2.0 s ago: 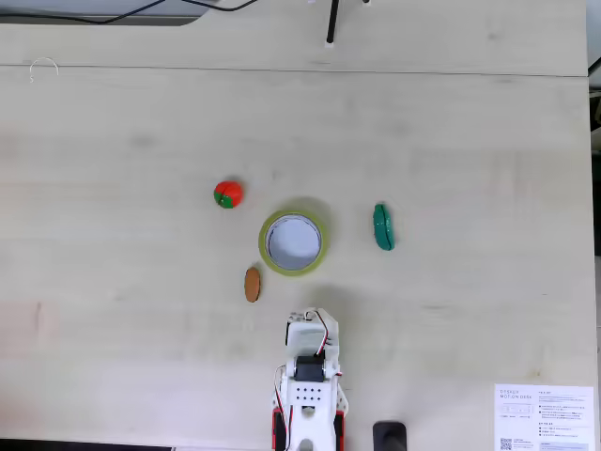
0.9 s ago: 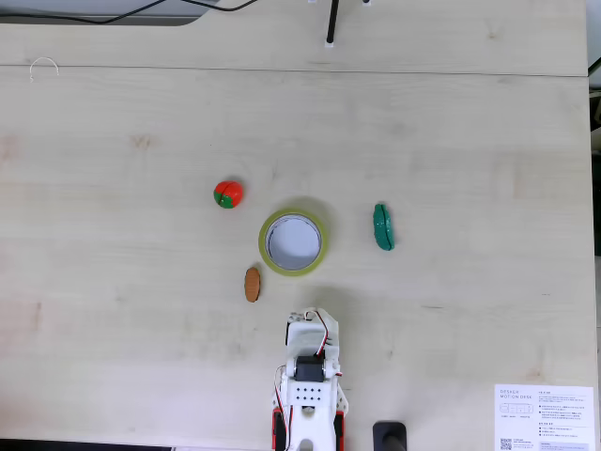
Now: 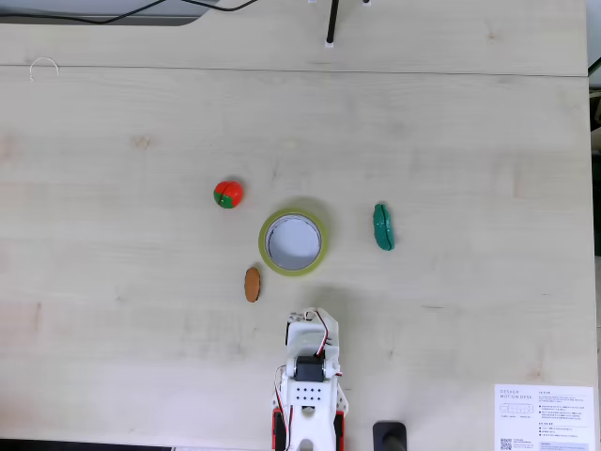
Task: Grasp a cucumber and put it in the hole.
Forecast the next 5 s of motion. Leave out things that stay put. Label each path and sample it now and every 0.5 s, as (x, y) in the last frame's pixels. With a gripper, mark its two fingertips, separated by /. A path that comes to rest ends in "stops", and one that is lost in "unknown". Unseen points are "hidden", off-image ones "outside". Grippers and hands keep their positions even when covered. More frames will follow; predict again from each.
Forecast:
gripper: (321, 311)/(321, 311) (321, 311)/(321, 311) (321, 311)/(321, 311) (321, 311)/(321, 311) (321, 311)/(321, 311) (348, 281)/(345, 280) (385, 275)/(367, 267) (401, 244)/(366, 241) (407, 229)/(366, 236) (403, 223)/(362, 234) (403, 222)/(359, 231)

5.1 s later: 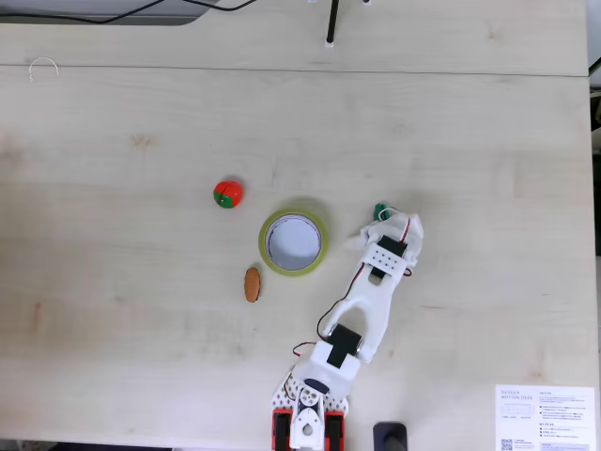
green toy cucumber: (383, 226) (383, 226) (384, 227) (387, 231) (389, 229) (355, 241) (291, 249) (282, 248) (283, 234) (288, 233) (293, 241)
gripper: (402, 223)/(359, 229) (396, 234)/(364, 235) (394, 238)/(386, 239) (392, 243)/(388, 243) (396, 238)/(392, 238) (363, 246)/(357, 246) (293, 250)/(288, 251) (288, 246)/(284, 246) (287, 232)/(282, 232) (304, 223)/(261, 222) (306, 229)/(248, 228)

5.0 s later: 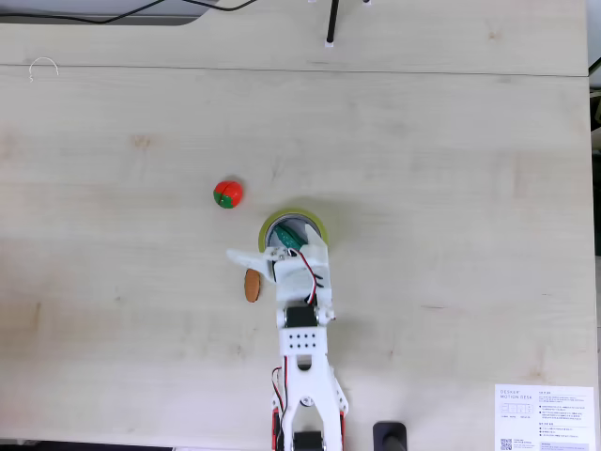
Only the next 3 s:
gripper: (306, 229)/(248, 228) (329, 247)/(284, 239) (327, 274)/(314, 272) (324, 303)/(324, 303) (323, 310)/(323, 310) stops

